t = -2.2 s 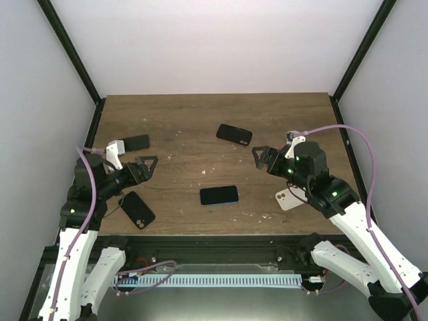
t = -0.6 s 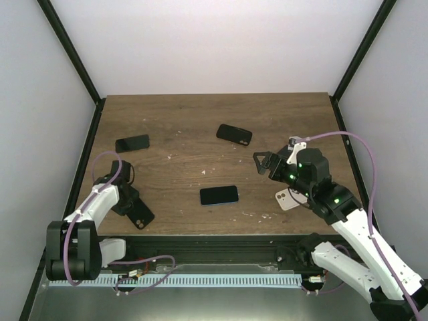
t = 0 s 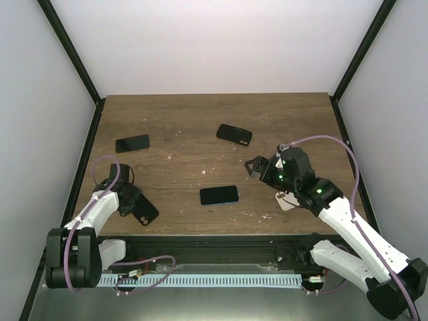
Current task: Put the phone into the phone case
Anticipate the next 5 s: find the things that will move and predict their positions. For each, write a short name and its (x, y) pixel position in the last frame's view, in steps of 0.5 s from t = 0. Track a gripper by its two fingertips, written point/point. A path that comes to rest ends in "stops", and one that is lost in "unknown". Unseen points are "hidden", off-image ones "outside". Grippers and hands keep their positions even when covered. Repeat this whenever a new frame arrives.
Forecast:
black phone case: (141, 207) (150, 205) (151, 205) (151, 205) stops
robot's left gripper: (134, 200)/(135, 199) (153, 196)/(153, 195) (162, 183)/(171, 176) (172, 179)/(183, 172) (186, 179)/(196, 174) (203, 187)/(212, 181) (205, 191)/(214, 185) (148, 182)/(165, 170) (139, 198)/(154, 187) (139, 201)/(153, 192) (142, 203)/(152, 196)
robot's right gripper: (246, 163)/(265, 174) (237, 180)/(252, 190) (222, 192)/(237, 206) (221, 188)/(233, 204) (218, 174)/(232, 187) (214, 174)/(229, 182) (221, 180)/(237, 187) (210, 181)/(232, 185) (213, 187)/(235, 188) stops

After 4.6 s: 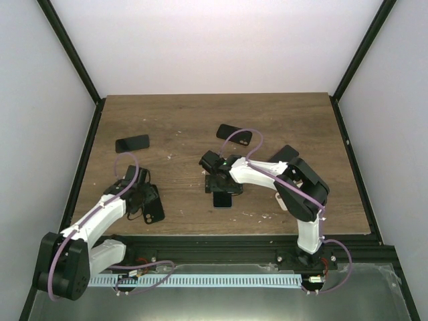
blue-edged phone: (222, 191) (223, 191) (226, 191) (238, 190) (236, 191) (209, 187) (195, 190) (192, 193) (194, 196) stops
black phone case: (152, 204) (155, 203) (171, 197) (187, 197) (193, 197) stops
robot's left gripper: (139, 202)/(153, 193) (145, 201)/(152, 195) (160, 197)/(160, 197) (180, 193)/(180, 193) (173, 192)/(186, 181) (144, 185)/(158, 170) (148, 191)/(160, 178) (151, 192)/(161, 179) (154, 194)/(163, 182) (156, 194)/(164, 183) (168, 194)/(175, 186)
robot's right gripper: (211, 189)/(234, 189) (213, 189)/(233, 188) (218, 188)/(236, 187) (231, 187)/(249, 187) (227, 189)/(245, 188) (196, 185)/(214, 182) (181, 188)/(198, 184) (180, 192)/(196, 188) (183, 194)/(199, 190) (186, 195)/(204, 192) (193, 192)/(210, 190)

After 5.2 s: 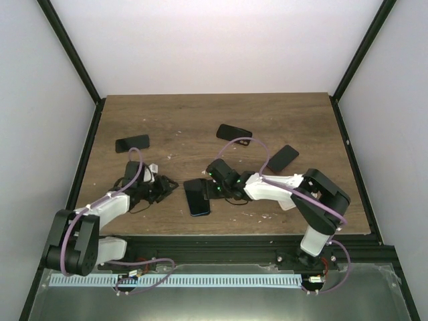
robot's left gripper: (172, 190)/(178, 184) (178, 187)/(182, 184) (182, 186)/(184, 185) (188, 185)/(189, 184) (189, 183)/(190, 183) (187, 187)/(189, 185) (189, 189)/(190, 189) (191, 188)/(192, 188) (190, 194)/(192, 193) stops
robot's right gripper: (202, 191)/(214, 190) (201, 193)/(210, 193) (203, 194)/(209, 194) (203, 194)/(208, 194) (204, 194)/(208, 194) (206, 195)/(212, 195) (205, 195)/(209, 195) (206, 195)/(210, 195) (207, 196)/(213, 196) (204, 195)/(210, 196) (202, 196)/(208, 197)

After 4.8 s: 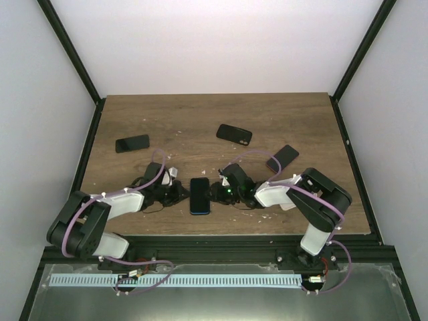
blue-edged phone: (199, 196) (197, 196) (196, 196) (196, 196) (196, 196) (195, 195) (192, 195) (191, 195) (191, 194) (195, 192) (194, 187)
black phone case: (199, 197) (197, 197) (196, 196) (196, 196) (196, 196) (195, 196) (192, 195) (191, 195) (191, 194) (195, 193) (194, 187)
robot's left gripper: (190, 194)/(191, 194) (187, 196)/(188, 196) (187, 196)/(188, 196) (187, 196)/(187, 196) (187, 196)/(187, 196) (187, 196)/(187, 195) (183, 197)/(184, 196) (182, 197)/(183, 196) (182, 198)/(184, 197) (175, 188)/(185, 180) (180, 177)/(184, 174)
robot's right gripper: (204, 195)/(209, 197) (201, 195)/(206, 197) (200, 193)/(205, 196) (200, 192)/(204, 195) (200, 193)/(206, 196) (198, 192)/(204, 195) (195, 189)/(201, 193) (191, 190)/(196, 194) (194, 194)/(195, 195) (200, 192)/(201, 193) (200, 183)/(200, 183)

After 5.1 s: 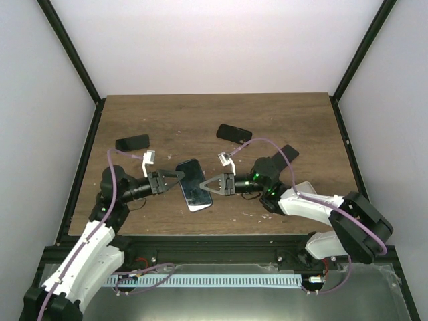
blue-edged phone: (194, 185) (195, 189) (195, 185) (195, 178) (195, 169) (197, 171) (197, 177) (199, 174) (200, 164) (201, 158) (201, 157)
black phone case: (194, 186) (195, 189) (195, 185) (195, 178) (195, 170) (197, 171) (197, 178) (199, 175) (200, 165) (201, 158) (201, 157)
robot's left gripper: (182, 177)/(184, 174) (185, 175)/(185, 175) (186, 176)/(187, 174) (187, 183)/(188, 179) (188, 182)/(188, 182) (188, 183)/(189, 181) (189, 179)/(189, 178) (190, 178)/(190, 177) (188, 186)/(188, 179) (189, 180)/(189, 173) (190, 176)/(190, 175)
robot's right gripper: (201, 185)/(201, 185) (202, 188)/(202, 188) (201, 188)/(201, 188) (200, 174)/(201, 174) (201, 169)/(202, 170) (202, 171)/(203, 172) (202, 179)/(202, 179) (203, 179)/(203, 180) (207, 164)/(207, 165) (206, 160)/(206, 161) (205, 159)/(206, 160)

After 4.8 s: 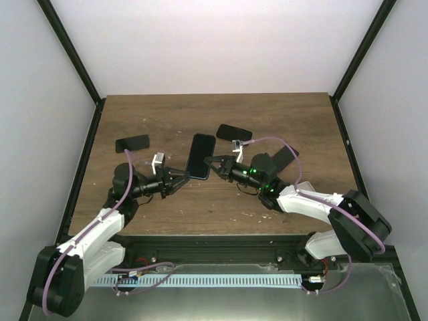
blue-edged phone: (201, 156) (201, 159) (203, 171) (206, 184) (208, 188) stops
black phone case: (201, 157) (201, 159) (203, 171) (206, 184) (208, 188) stops
white phone case: (296, 196) (296, 196) (296, 196) (296, 196) (296, 196) (296, 196) (296, 196) (296, 196) (296, 196) (296, 195) (289, 186)
robot's left gripper: (190, 177)/(190, 174) (189, 178)/(189, 177) (184, 180)/(188, 171) (170, 180)/(185, 172) (167, 181)/(183, 174) (165, 182)/(182, 176) (161, 175)/(179, 171) (158, 174)/(177, 171) stops
robot's right gripper: (205, 159)/(206, 160) (205, 161)/(206, 162) (206, 169)/(207, 170) (210, 185)/(212, 186) (211, 188)/(212, 188) (211, 186)/(220, 190) (230, 168)/(248, 181) (273, 181)/(279, 188) (285, 186)/(288, 190) (287, 187)/(288, 189) (285, 185)/(285, 185)

